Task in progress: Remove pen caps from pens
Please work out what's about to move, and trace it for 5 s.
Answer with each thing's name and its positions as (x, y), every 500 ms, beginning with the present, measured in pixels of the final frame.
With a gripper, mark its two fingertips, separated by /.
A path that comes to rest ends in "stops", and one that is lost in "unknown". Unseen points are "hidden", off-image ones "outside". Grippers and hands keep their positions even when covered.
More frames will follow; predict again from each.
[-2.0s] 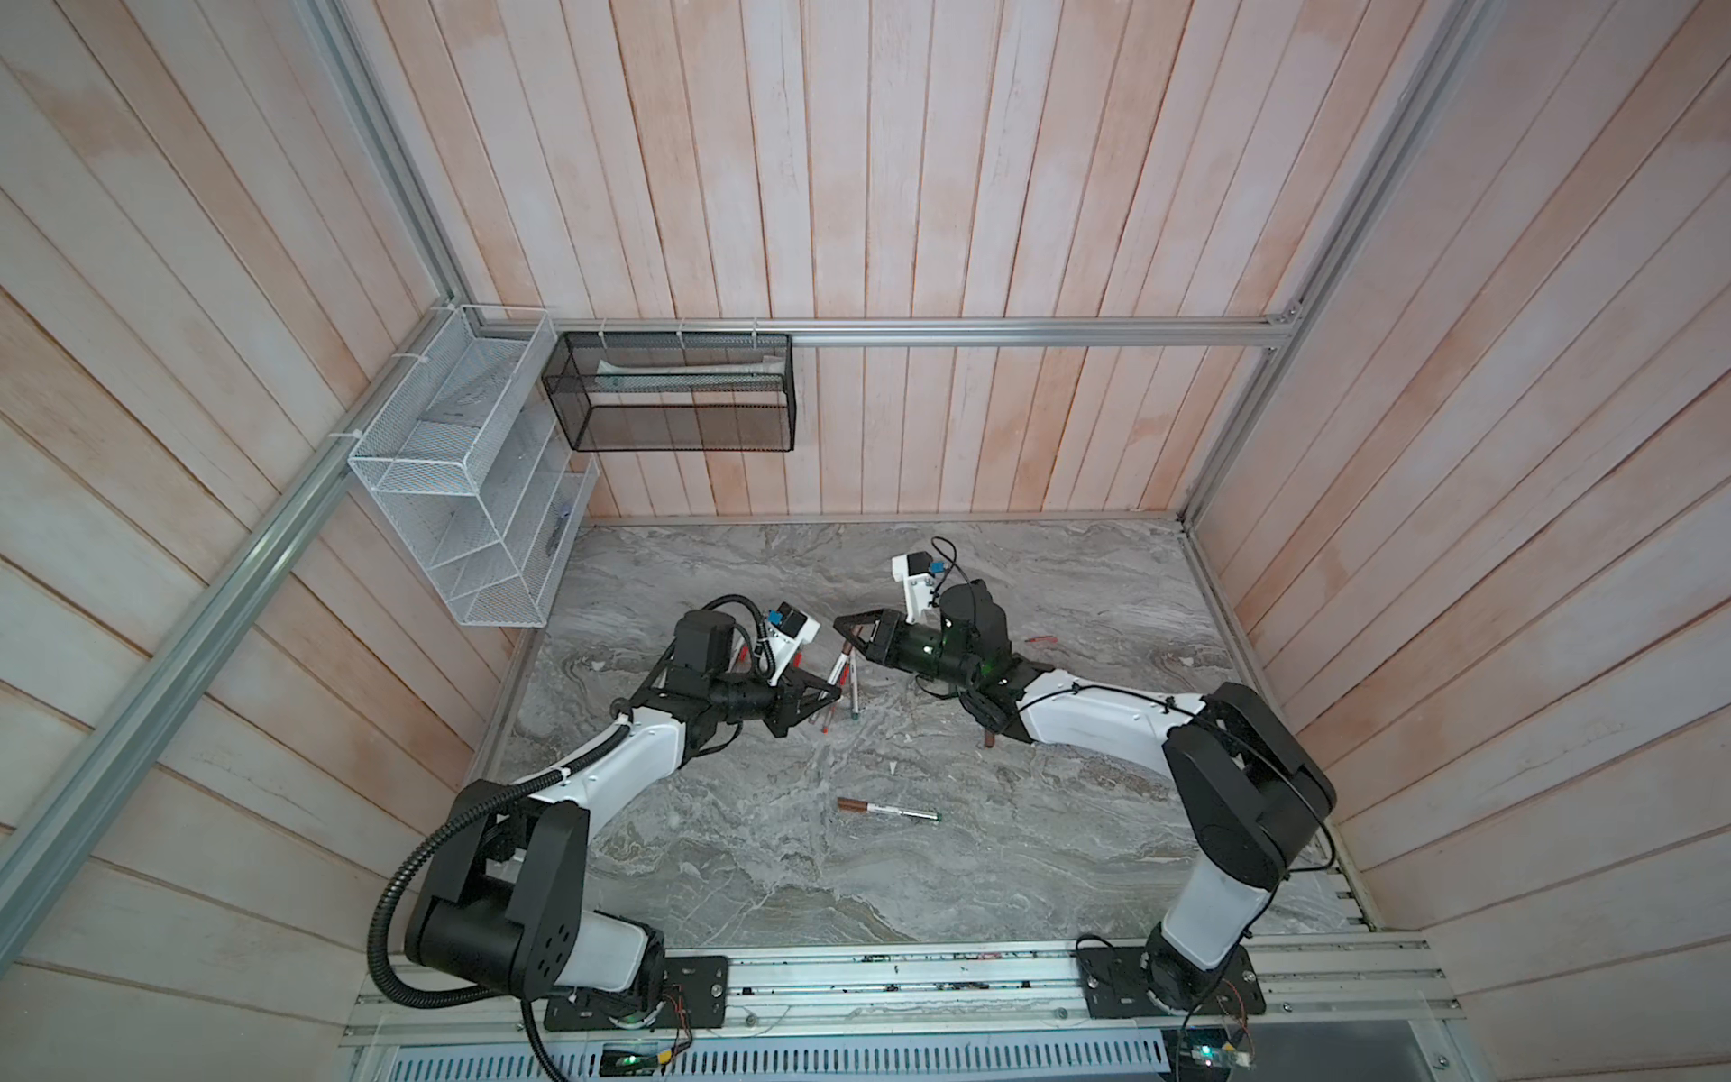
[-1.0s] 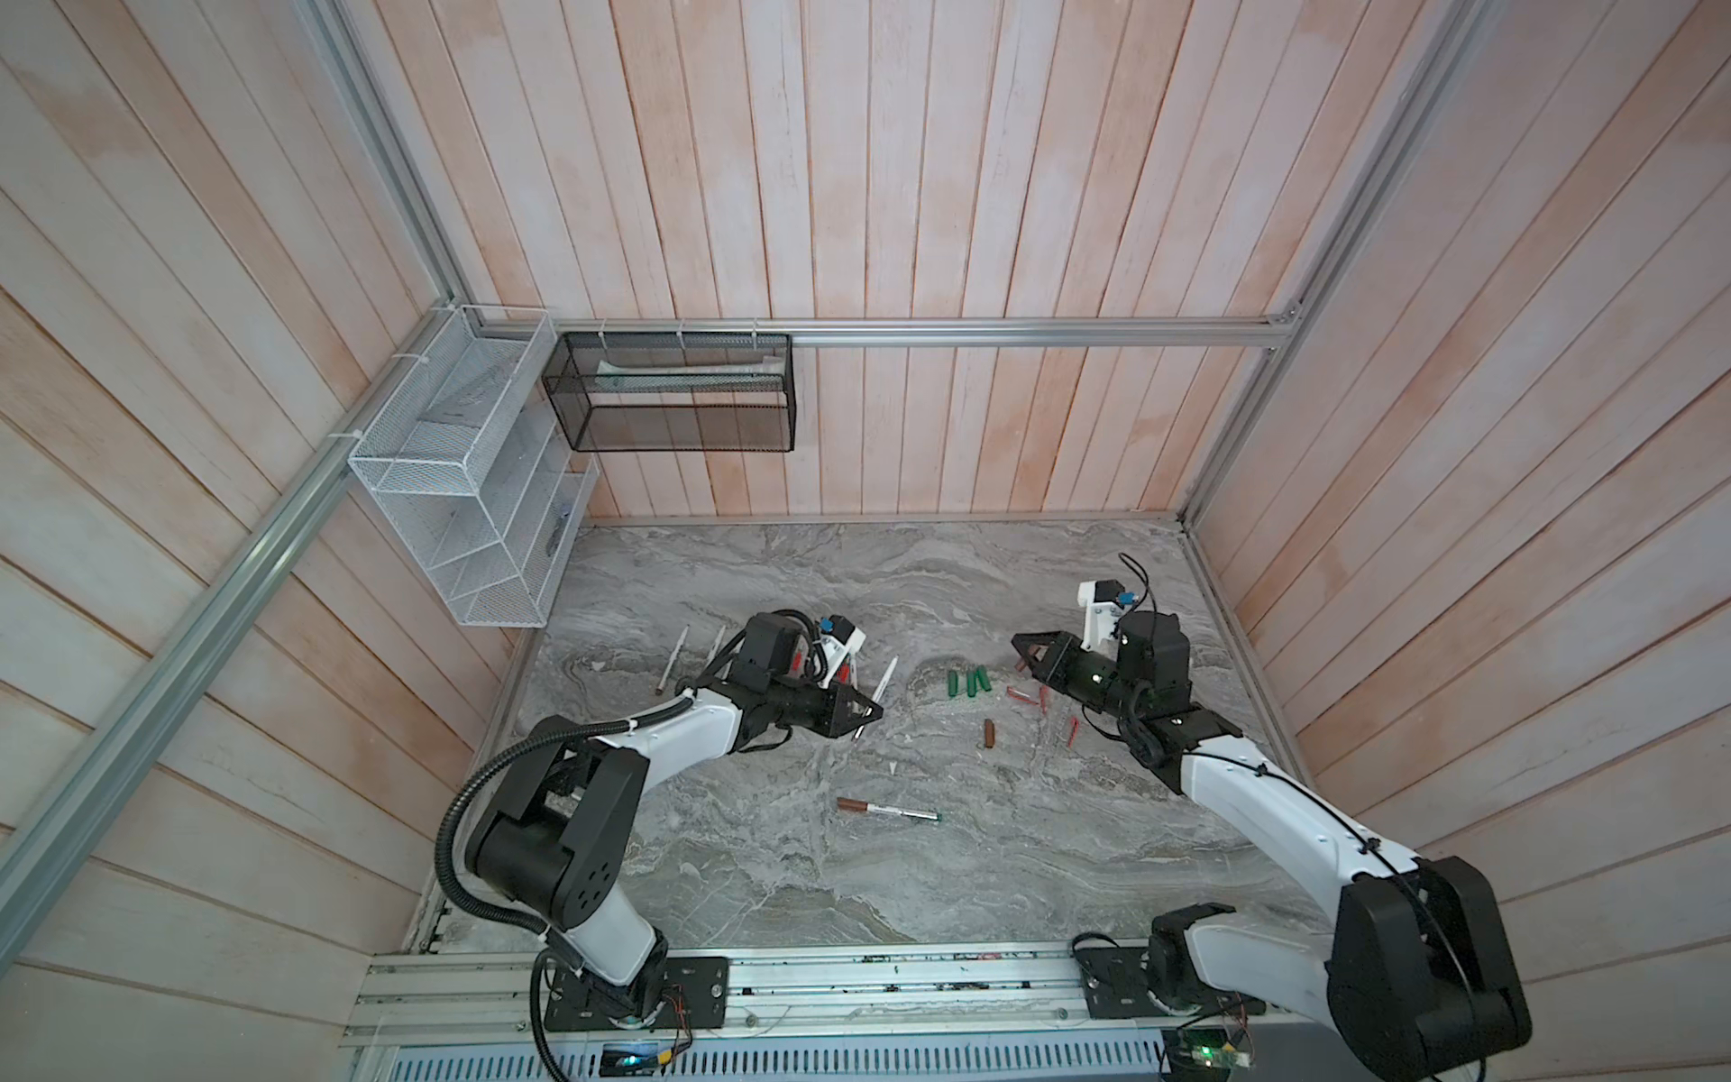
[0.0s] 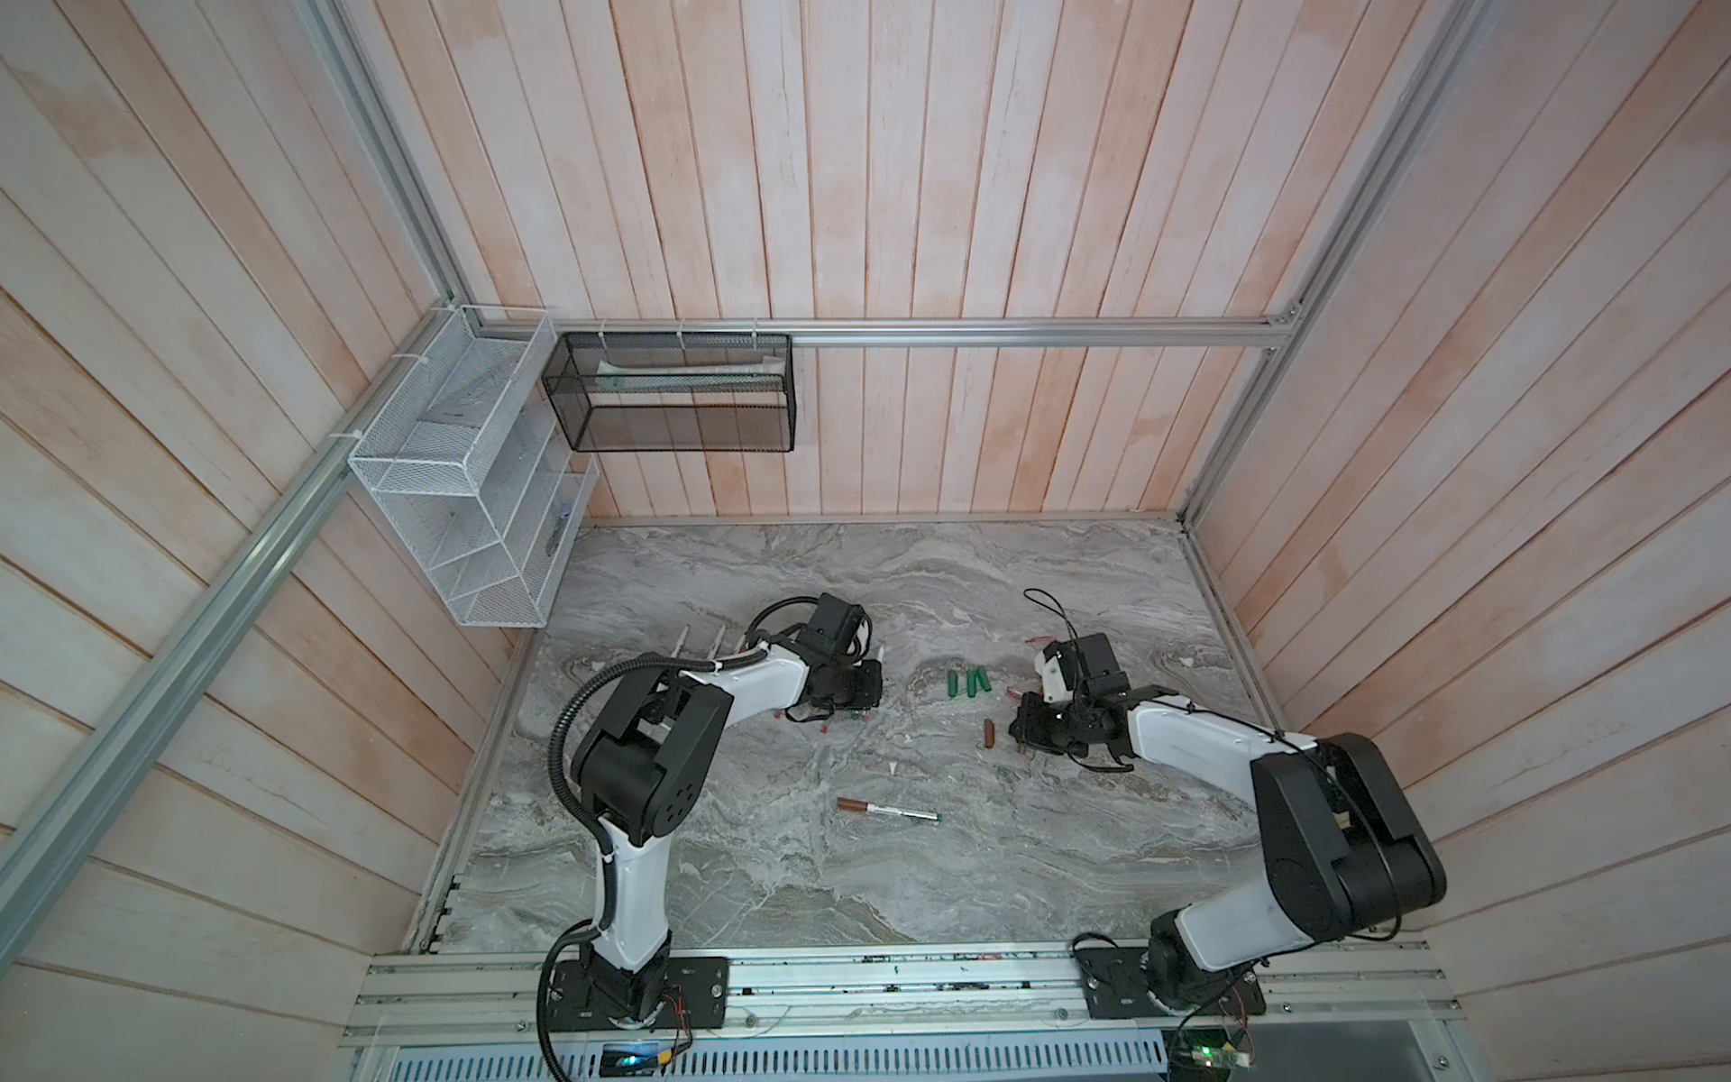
white pen: (876, 690) (895, 692) (920, 695) hidden hidden (930, 701) (930, 701) hidden hidden (930, 701) (930, 701)
white pen: (898, 811) (898, 811) (898, 811) (898, 813) (898, 816) (898, 820) (895, 814) (884, 736) (875, 691) (865, 647) (858, 645)
brown pen cap: (852, 803) (852, 803) (852, 803) (852, 807) (850, 814) (849, 822) (849, 803) (844, 703) (860, 649) (876, 595) (875, 592)
robot's left gripper: (874, 695)/(879, 695) (870, 696)/(885, 695) (825, 646)/(854, 646) (691, 611)/(734, 601) (674, 612)/(719, 601) (670, 613)/(715, 602) (657, 613)/(702, 600) (662, 612)/(705, 600) (720, 609)/(743, 604) (803, 637)/(817, 642) (834, 653)/(846, 658)
robot's right gripper: (1012, 730)/(1018, 731) (1006, 714)/(1028, 718) (893, 747)/(917, 731) (855, 799)/(868, 773) (863, 811)/(873, 786) (871, 834)/(877, 805) (874, 813)/(876, 807) (865, 721)/(867, 717) (860, 625)/(863, 624) (871, 608)/(872, 608) (850, 627)/(850, 627)

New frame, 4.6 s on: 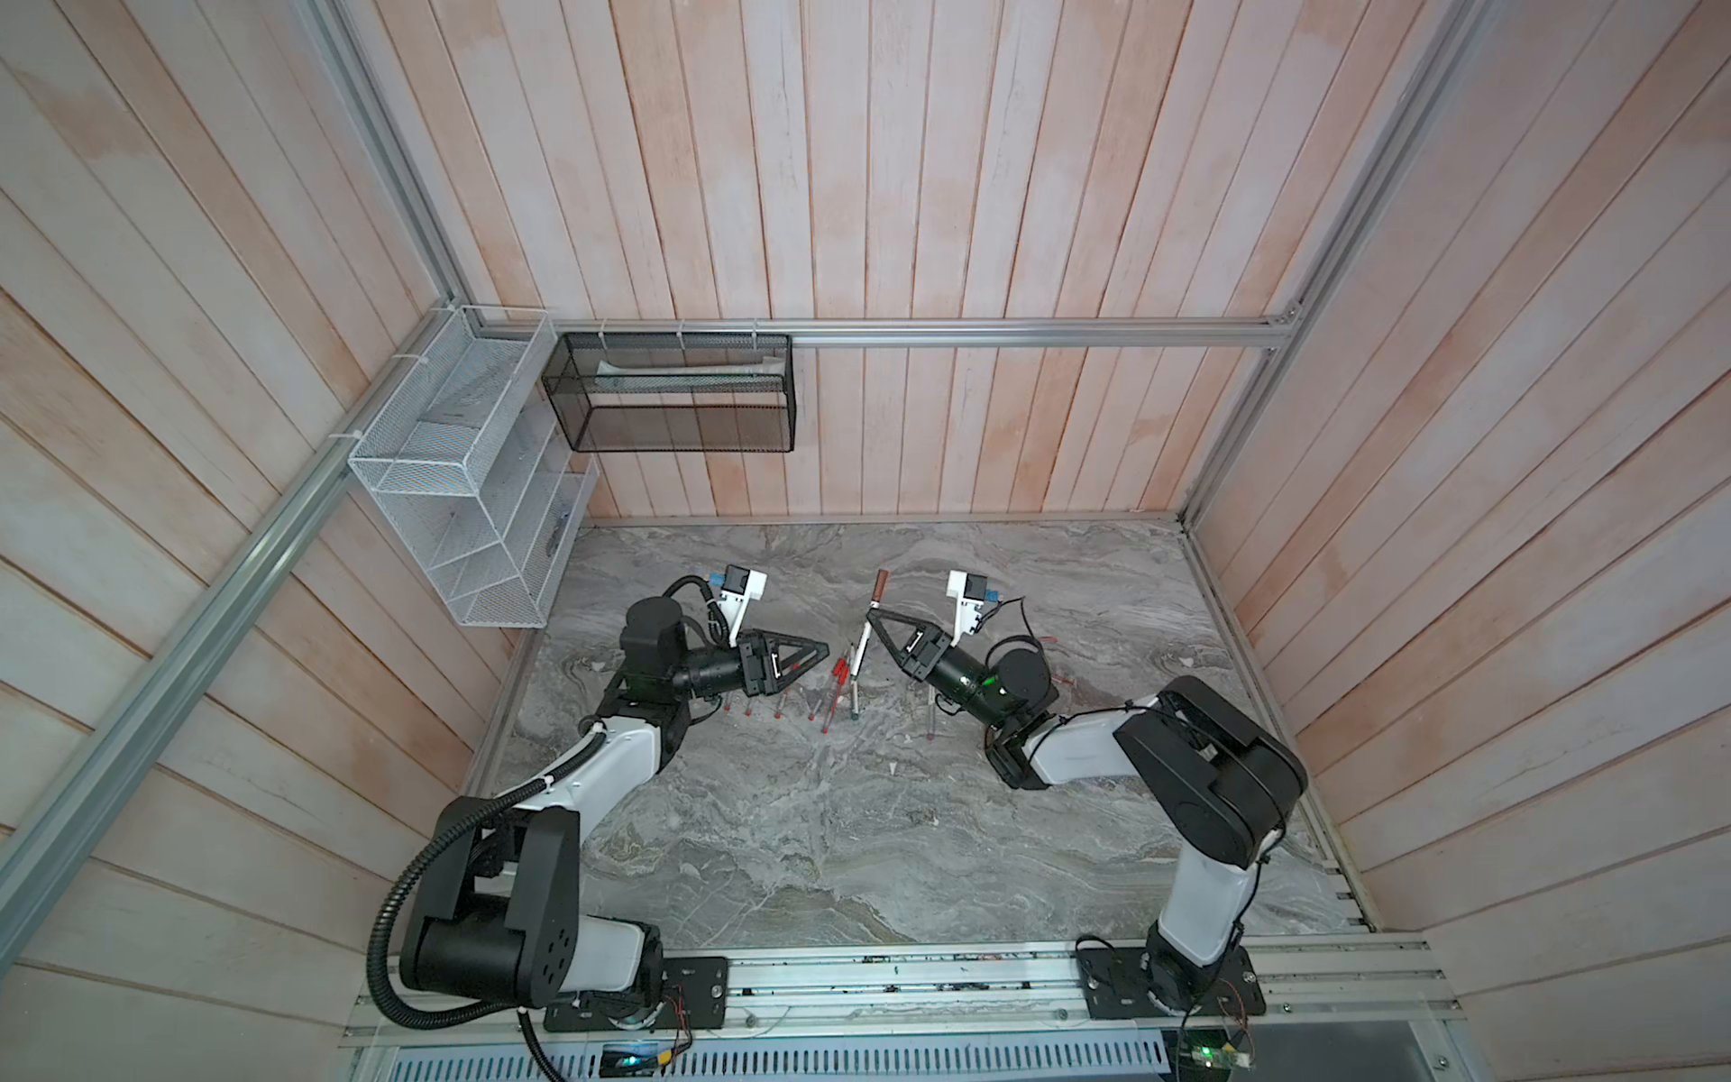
white pen: (863, 638) (857, 647) (851, 656) (848, 665) (857, 675) (867, 679) (877, 681) (890, 680) (892, 687) stops
brown pen cap: (879, 584) (874, 594) (869, 604) (867, 613) (875, 623) (903, 619) (1007, 590) hidden hidden (1025, 749) (1025, 749)
robot's left gripper: (813, 644)/(827, 649) (839, 650)/(848, 655) (847, 663)/(849, 663) (865, 676)/(866, 677) (871, 684)/(873, 686) (885, 691)/(887, 693) (889, 711)/(891, 712) (904, 681)/(908, 681) (891, 701)/(896, 701) (885, 704)/(902, 705) (845, 656)/(893, 664)
robot's right gripper: (869, 613)/(870, 613) (840, 627)/(839, 628) (840, 628)/(839, 629) (889, 612)/(887, 617) (872, 610)/(869, 613) (886, 615)/(885, 615) (1026, 560)/(1025, 561) (1038, 643)/(1042, 644) (1037, 725)/(1043, 727) (1036, 739)/(1050, 742) (1044, 697)/(1088, 706)

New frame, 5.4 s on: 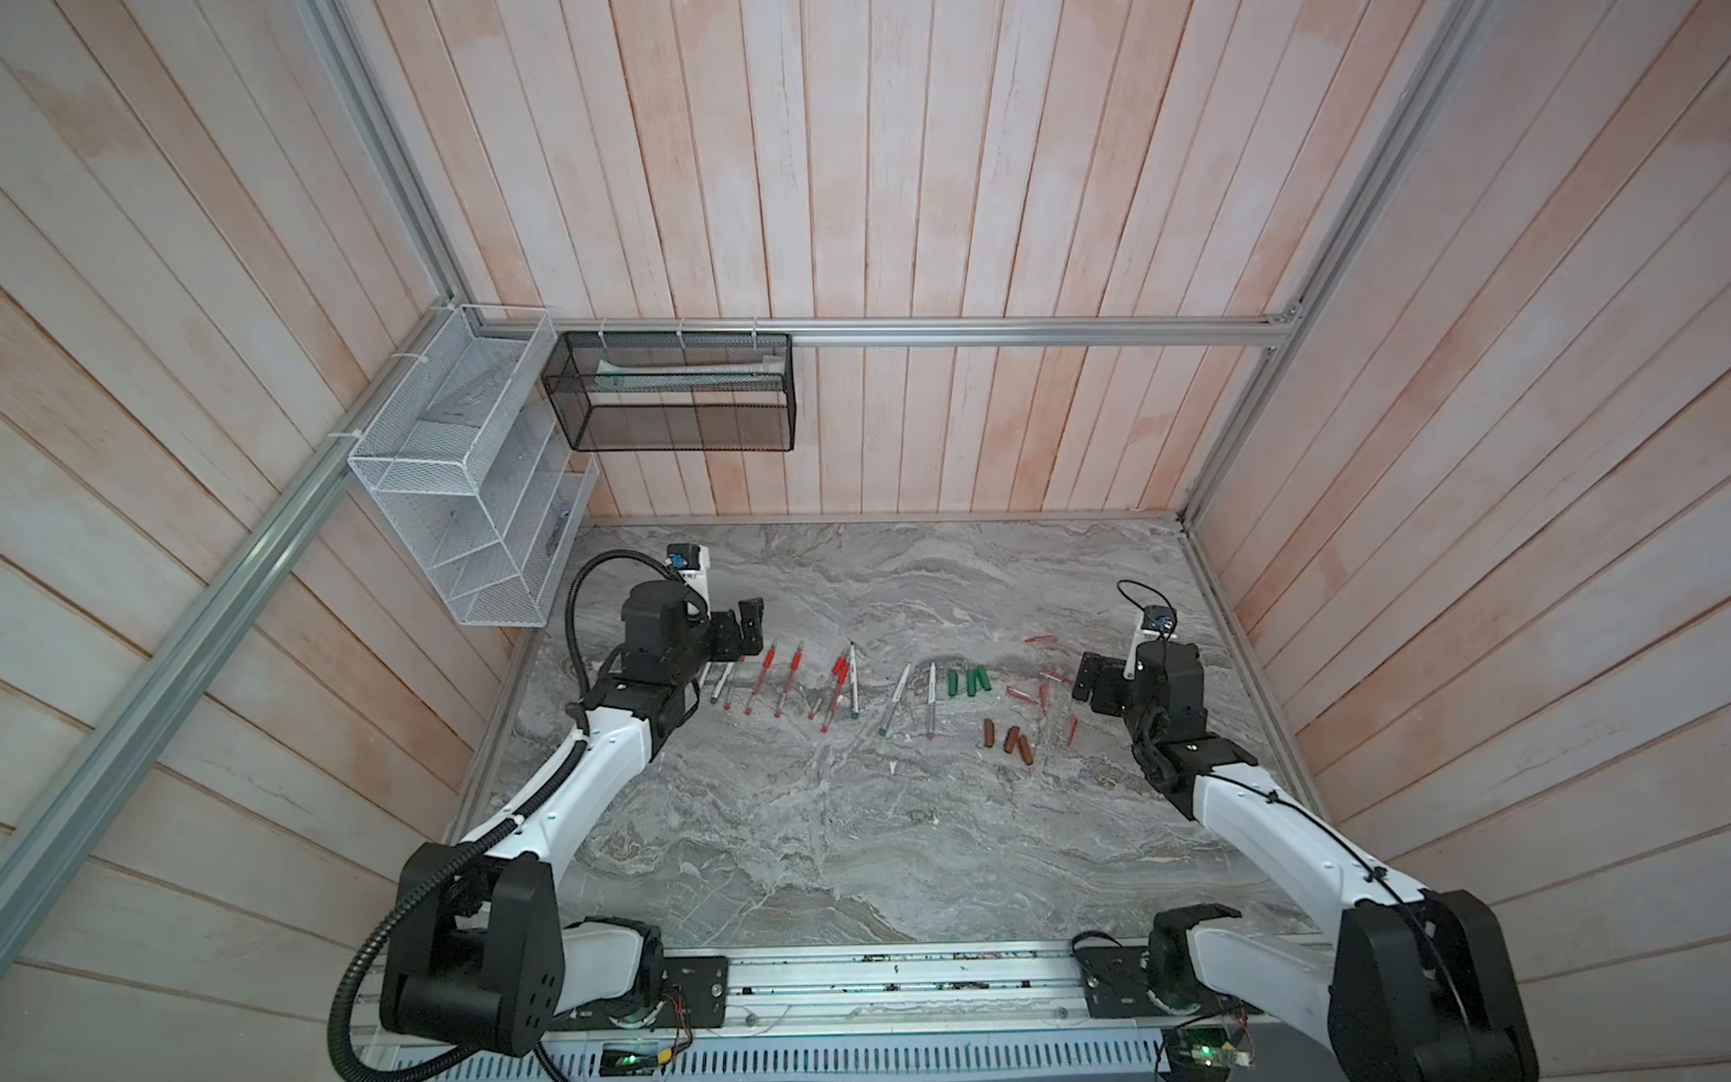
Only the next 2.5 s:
robot's left gripper: (697, 606)/(761, 605) (642, 665)/(706, 664) (635, 679)/(699, 676) (628, 655)/(694, 647) (626, 658)/(692, 649) (628, 671)/(695, 665)
robot's right gripper: (1089, 656)/(1157, 668) (1127, 673)/(1194, 689) (1123, 653)/(1188, 668) stops

